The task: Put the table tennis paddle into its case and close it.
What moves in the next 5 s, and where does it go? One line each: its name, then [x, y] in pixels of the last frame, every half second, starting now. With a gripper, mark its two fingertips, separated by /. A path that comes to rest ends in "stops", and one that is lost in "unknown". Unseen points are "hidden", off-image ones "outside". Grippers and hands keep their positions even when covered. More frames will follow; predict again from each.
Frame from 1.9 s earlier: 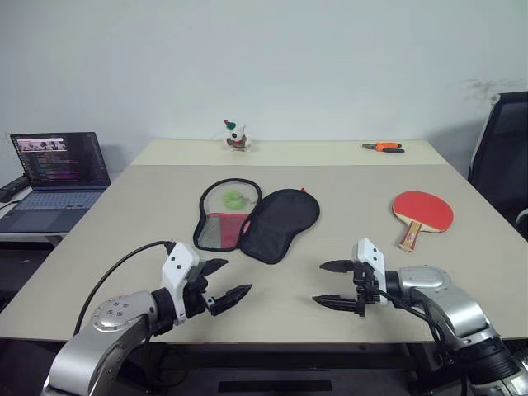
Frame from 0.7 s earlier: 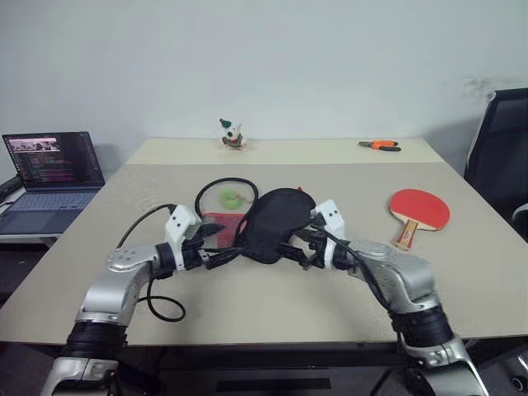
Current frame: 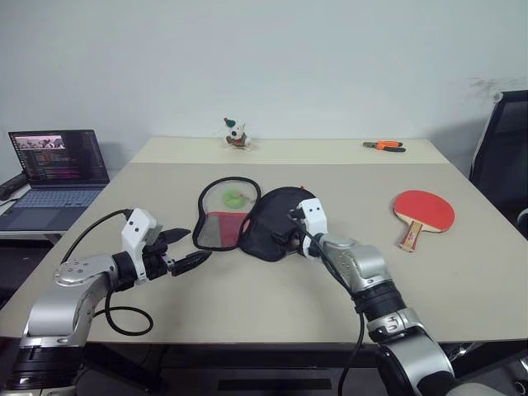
red and black paddle case: [254, 218] [250, 219] [247, 218] [249, 227] [261, 241] [273, 247] stops
red table tennis paddle: [422, 217] [416, 215] [413, 214] [414, 214] [416, 215] [416, 215] [416, 215] [415, 214] [412, 213] [386, 219] [388, 236]
green plush zipper charm: [234, 199] [230, 199] [227, 199] [228, 201] [233, 208] [240, 213] stops
left gripper: [192, 231]/[213, 252] [192, 229]/[213, 251] [192, 229]/[212, 251] [202, 227]/[221, 252] [214, 227]/[231, 253] [218, 230]/[234, 257] [223, 230]/[238, 258] [234, 224]/[247, 251] [248, 217]/[257, 246] [243, 221]/[253, 250] [249, 219]/[258, 249]
right gripper: [278, 229]/[271, 236] [279, 240]/[274, 246] [271, 241]/[267, 245] [274, 249]/[272, 252] [297, 262]/[295, 265] [322, 262]/[320, 266] [340, 247]/[334, 252] [398, 213]/[383, 224] [400, 221]/[389, 228] [402, 235]/[394, 242] [405, 258]/[396, 264]

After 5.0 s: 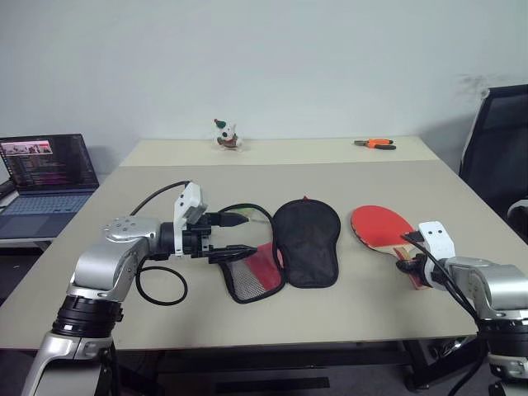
red and black paddle case: [276, 248] [276, 248] [276, 248] [276, 248] [276, 248] [276, 248] [278, 248] [278, 247] [284, 245] [308, 237] [313, 239]
red table tennis paddle: [388, 236] [375, 231] [339, 216] [303, 218] [310, 225] [311, 231] [313, 232] stops
green plush zipper charm: [241, 214] [241, 214] [241, 214] [241, 214] [241, 214] [241, 214] [244, 213] [245, 213] [247, 212] stops
left gripper: [249, 219]/[258, 249] [254, 230]/[258, 265] [244, 249]/[246, 287] [239, 259]/[241, 300] [240, 257]/[243, 297] [241, 255]/[244, 295] [226, 244]/[239, 275] [213, 256]/[216, 264] [232, 248]/[232, 250] [275, 217]/[275, 220] [271, 223]/[271, 226]
right gripper: [405, 258]/[396, 264] [387, 247]/[375, 252] [350, 233]/[341, 238] [316, 234]/[307, 239] [322, 240]/[313, 246] [319, 241]/[305, 248] [324, 227]/[303, 244] [340, 218]/[324, 245] [345, 226]/[334, 256] [356, 226]/[344, 253] [365, 223]/[346, 237]

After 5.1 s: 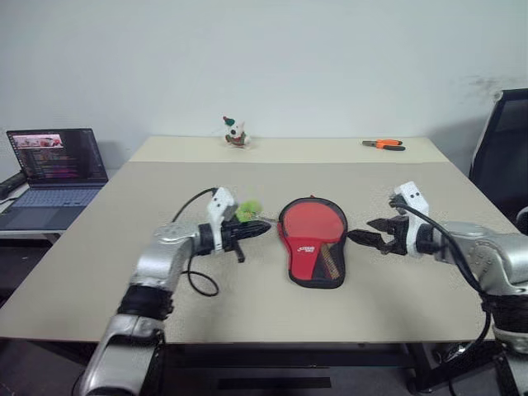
red and black paddle case: [314, 240] [316, 240] [303, 240] [295, 240] [289, 240] [283, 241] [272, 255] [256, 289] [257, 290] stops
red table tennis paddle: [315, 232] [318, 232] [304, 232] [297, 232] [290, 232] [283, 233] [272, 245] [257, 276] [257, 277] stops
green plush zipper charm: [248, 211] [251, 211] [238, 215] [231, 215] [225, 216] [222, 217] [220, 218] [223, 232] [223, 233] [223, 233] [227, 231]
left gripper: [271, 224]/[271, 227] [240, 230]/[240, 233] [241, 229]/[241, 232] [240, 231]/[240, 233] [240, 230]/[240, 232] [238, 235]/[238, 237] [237, 262]/[237, 265] [241, 286]/[241, 289] [230, 268]/[232, 271] [217, 245]/[220, 248] [212, 228]/[221, 234]
right gripper: [366, 223]/[346, 234] [338, 247]/[334, 250] [323, 245]/[318, 248] [323, 242]/[310, 247] [317, 240]/[303, 246] [301, 243]/[297, 247] [289, 259]/[286, 263] [273, 293]/[271, 297] [271, 277]/[263, 287] [267, 255]/[251, 272] [266, 251]/[245, 270]

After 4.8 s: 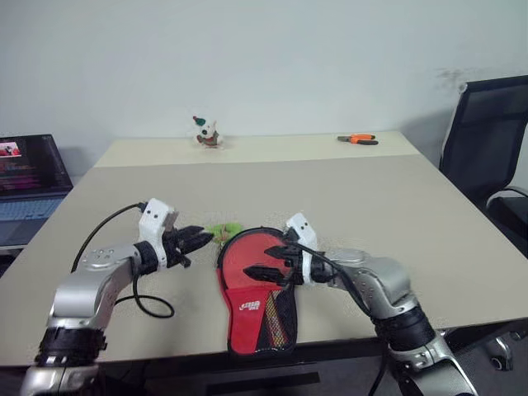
red and black paddle case: [259, 290] [263, 288] [266, 287] [268, 288] [269, 289] [271, 290] [267, 290] stops
red table tennis paddle: [260, 276] [263, 275] [266, 274] [268, 275] [270, 275] [271, 276] [268, 276] stops
green plush zipper charm: [225, 232] [229, 231] [233, 230] [262, 227] [297, 225] [331, 222] [330, 229] [325, 233] stops
left gripper: [205, 228]/[214, 235] [224, 228]/[230, 233] [243, 229]/[245, 232] [268, 226]/[270, 229] [301, 223]/[303, 226] [333, 219]/[335, 223] [312, 208]/[317, 213] [280, 189]/[289, 198] [265, 205]/[274, 216] [269, 225]/[277, 244] [273, 245]/[280, 271]
right gripper: [264, 251]/[243, 270] [269, 252]/[248, 271] [273, 253]/[252, 272] [270, 258]/[251, 279] [267, 265]/[249, 287] [264, 271]/[247, 295] [263, 266]/[245, 288] [262, 259]/[242, 279] [274, 246]/[255, 265] [303, 241]/[286, 260] [332, 237]/[318, 255]

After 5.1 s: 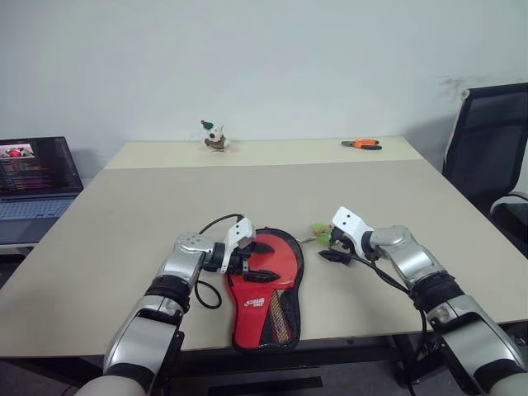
red and black paddle case: [265, 288] [267, 288] [269, 289] [275, 292] [278, 293] [271, 293] [272, 293] [272, 292] [266, 290] [266, 280] [267, 280]
red table tennis paddle: [266, 275] [268, 275] [269, 275] [277, 278] [279, 280] [273, 280] [273, 280] [272, 279] [267, 277] [266, 266] [267, 267]
green plush zipper charm: [325, 234] [336, 243] [348, 252] [353, 306] [339, 326] [317, 329] [316, 331] [316, 331] [312, 327] [315, 315] [316, 315]
left gripper: [275, 250]/[280, 276] [275, 252]/[280, 280] [276, 254]/[280, 283] [283, 257]/[285, 288] [284, 257]/[287, 287] [262, 247]/[271, 274] [228, 249]/[242, 272] [220, 250]/[235, 272] [224, 245]/[241, 267] [226, 244]/[242, 268] [237, 239]/[252, 263]
right gripper: [331, 234]/[318, 252] [341, 244]/[332, 257] [350, 255]/[347, 261] [354, 309]/[351, 317] [341, 329]/[338, 340] [326, 264]/[320, 280] [307, 234]/[297, 244] [300, 238]/[293, 243] [292, 237]/[291, 244] [286, 224]/[285, 230] [283, 191]/[265, 210]

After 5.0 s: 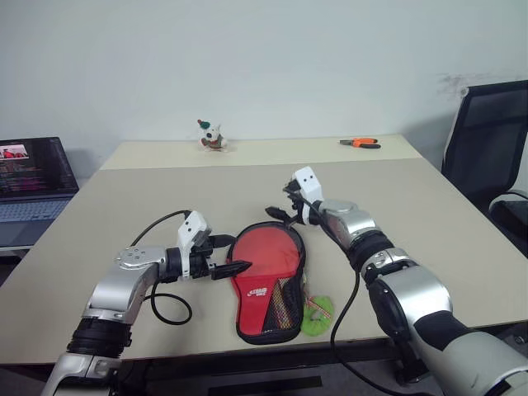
red and black paddle case: [267, 280] [270, 280] [273, 280] [273, 280] [275, 280] [278, 280] [282, 280] [283, 282] [286, 283] stops
red table tennis paddle: [267, 267] [270, 267] [273, 267] [273, 267] [275, 267] [278, 268] [282, 269] [284, 270] [286, 271] stops
green plush zipper charm: [316, 315] [318, 315] [321, 314] [322, 312] [323, 310] [327, 313] [332, 316] [333, 324] [321, 347] [303, 361] [303, 368]
left gripper: [237, 239]/[252, 263] [263, 240]/[273, 268] [276, 248]/[279, 277] [275, 248]/[278, 278] [275, 248]/[278, 278] [279, 248]/[283, 278] [283, 249]/[287, 279] [286, 250]/[289, 280] [288, 251]/[292, 280] stops
right gripper: [283, 191]/[265, 210] [324, 234]/[311, 261] [340, 275]/[333, 311] [327, 289]/[321, 328] [319, 298]/[315, 334] [325, 305]/[321, 330] [330, 312]/[326, 325] [333, 320]/[328, 331] [319, 342]/[315, 352] [301, 356]/[295, 366] [302, 365]/[295, 376]

